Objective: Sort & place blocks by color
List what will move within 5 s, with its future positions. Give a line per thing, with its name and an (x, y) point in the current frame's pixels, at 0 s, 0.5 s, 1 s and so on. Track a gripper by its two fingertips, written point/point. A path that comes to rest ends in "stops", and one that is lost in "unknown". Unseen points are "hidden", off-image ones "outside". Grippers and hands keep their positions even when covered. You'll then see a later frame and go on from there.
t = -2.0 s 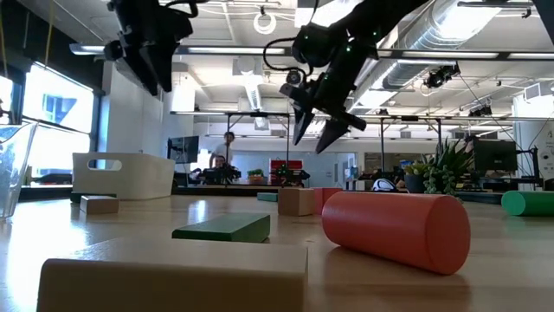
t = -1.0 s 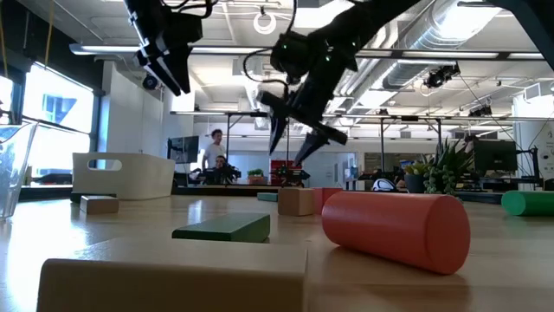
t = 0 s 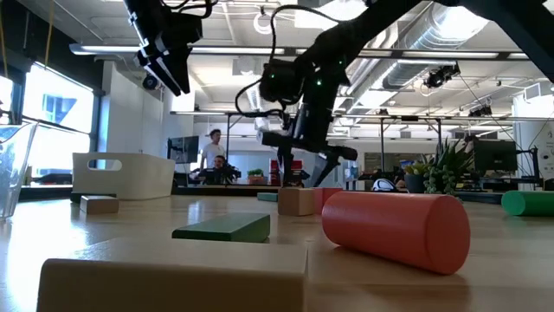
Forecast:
natural wood plank: hidden hidden hidden (311, 169) (337, 138) (332, 120) (379, 122) hidden hidden hidden hidden
robot's left gripper: (179, 93)/(187, 92) (179, 93)/(187, 92) (179, 93)/(187, 92) (179, 93)/(187, 92) (179, 93)/(187, 92) (179, 93)/(186, 92) (179, 93)/(186, 92) (180, 93)/(186, 92) (179, 94)/(189, 91) (179, 95)/(189, 91) (151, 100)/(158, 96)
robot's right gripper: (283, 188)/(308, 192) (292, 207)/(317, 207) (304, 206)/(313, 205) (305, 168)/(314, 166) (341, 141)/(349, 137) (339, 123)/(348, 120) (379, 129)/(388, 125) (513, 90)/(531, 86) outside outside outside

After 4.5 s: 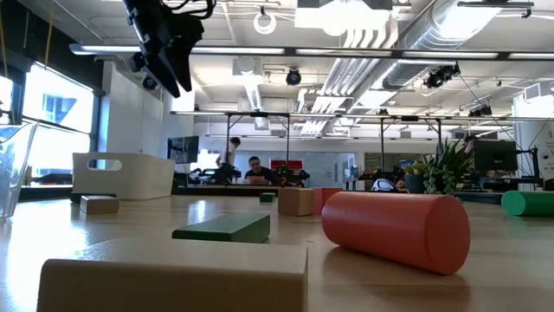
flat green plank: (93, 198) (93, 198) (93, 198) (93, 198) (93, 198) (93, 198) (93, 198) (93, 198) (93, 198) (104, 186) (115, 173)
robot's left gripper: (179, 95)/(189, 91) (151, 100)/(158, 96) (177, 92)/(188, 85) (193, 87)/(204, 80) (162, 96)/(163, 91) (145, 90)/(131, 85) (117, 132)/(95, 131) (116, 163)/(94, 166) (117, 186)/(94, 190) (112, 202)/(90, 207) (104, 202)/(97, 203)
robot's right gripper: outside outside outside outside (484, 82)/(506, 79) (457, 93)/(476, 89) (447, 95)/(466, 91) (444, 96)/(464, 92) (437, 96)/(458, 93) (431, 95)/(452, 93) (427, 95)/(448, 94)

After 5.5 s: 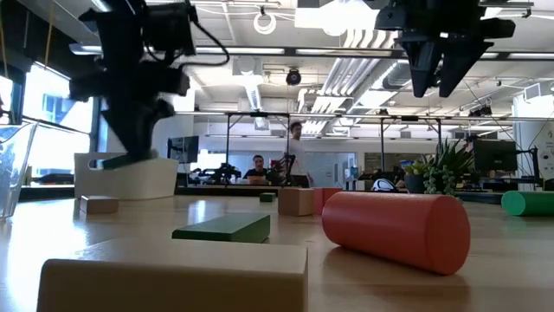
flat green plank: (126, 160) (142, 134) (133, 148) (126, 161) hidden hidden hidden hidden hidden hidden hidden
red cube: (327, 201) (327, 201) (327, 201) (327, 201) (327, 201) (327, 201) (327, 201) (326, 198) (270, 127) (244, 70) (244, 20)
robot's left gripper: (149, 159)/(146, 159) (161, 120)/(163, 121) (138, 146)/(142, 147) (133, 159)/(138, 161) (130, 159)/(140, 160) (152, 135)/(163, 134) (169, 110)/(181, 104) (175, 102)/(185, 94) (198, 89)/(201, 78) (209, 78)/(206, 66) (230, 53)/(225, 38)
robot's right gripper: (419, 99)/(442, 98) (361, 96)/(381, 103) (309, 84)/(325, 98) (318, 113)/(320, 127) (333, 157)/(319, 161) (331, 177)/(316, 179) (330, 200)/(316, 199) (324, 197)/(320, 198) (266, 123)/(268, 128) (238, 69)/(242, 76) (242, 8)/(245, 16)

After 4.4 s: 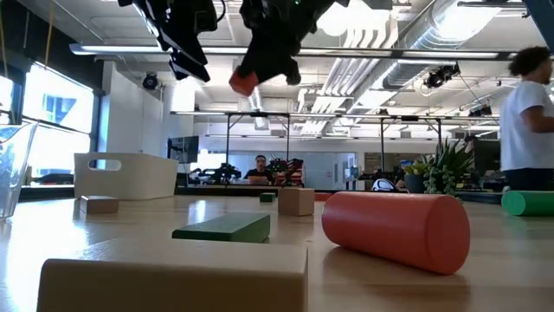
red cube: (244, 81) (241, 25) (252, 0) (257, 1) (259, 1) (260, 2) (246, 16) (194, 48) (144, 37) hidden hidden
robot's left gripper: (208, 79)/(206, 66) (227, 60)/(222, 46) (249, 22)/(244, 3) (257, 10)/outside (258, 6)/outside (258, 4)/outside (248, 23)/(245, 13) (195, 57)/(191, 48) (109, 40)/(101, 26) outside outside
robot's right gripper: (241, 77)/(244, 84) (238, 19)/(241, 27) outside outside outside outside outside/(264, 12) outside/(265, 13) outside/(270, 18) (275, 18)/(282, 33) (300, 42)/(306, 53)

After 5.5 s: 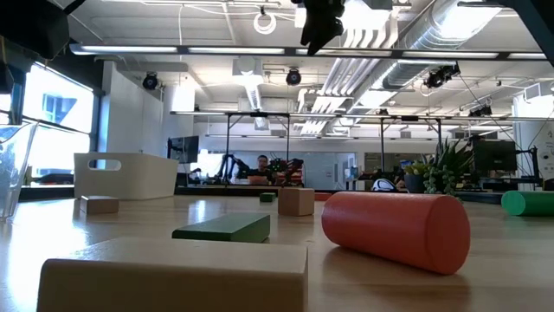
robot's left gripper: outside outside (90, 107)/(87, 88) (179, 87)/(187, 74) (207, 65)/(214, 54) (202, 70)/(210, 64) (197, 76)/(205, 72) (195, 79)/(203, 75) (185, 71)/(192, 61) (170, 61)/(177, 48) (166, 67)/(173, 54)
robot's right gripper: (303, 46)/(309, 56) (310, 50)/(316, 60) (315, 51)/(324, 62) (315, 48)/(329, 60) (312, 42)/(328, 55) (307, 35)/(329, 47) (298, 27)/(326, 39) (282, 52)/(310, 65) (269, 96)/(294, 108) (272, 157)/(294, 160) (276, 179)/(298, 177)

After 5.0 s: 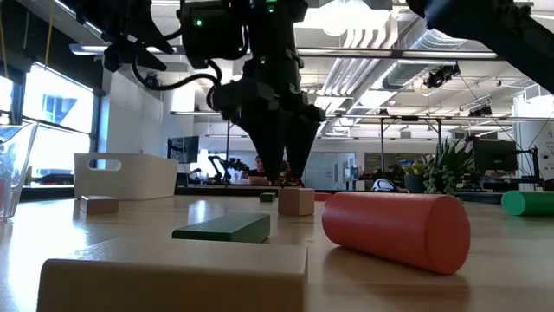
natural wood cube: (296, 202) (296, 202) (296, 202) (318, 172) (340, 142) (374, 114) (466, 84) (532, 58) hidden hidden hidden
robot's left gripper: (166, 67)/(173, 54) (166, 67)/(173, 54) (166, 67)/(173, 54) (167, 66)/(173, 55) (168, 65)/(174, 53) (172, 60)/(178, 49) (198, 58)/(204, 48) (212, 85)/(220, 75) (220, 100)/(226, 90) (198, 109)/(201, 102) (180, 106)/(180, 101)
robot's right gripper: (276, 179)/(298, 177) (288, 199)/(306, 194) (296, 208)/(304, 206) (285, 177)/(292, 177) (293, 127)/(300, 126) (371, 123)/(378, 122) (456, 94)/(469, 96) outside outside outside (511, 58)/(543, 59)

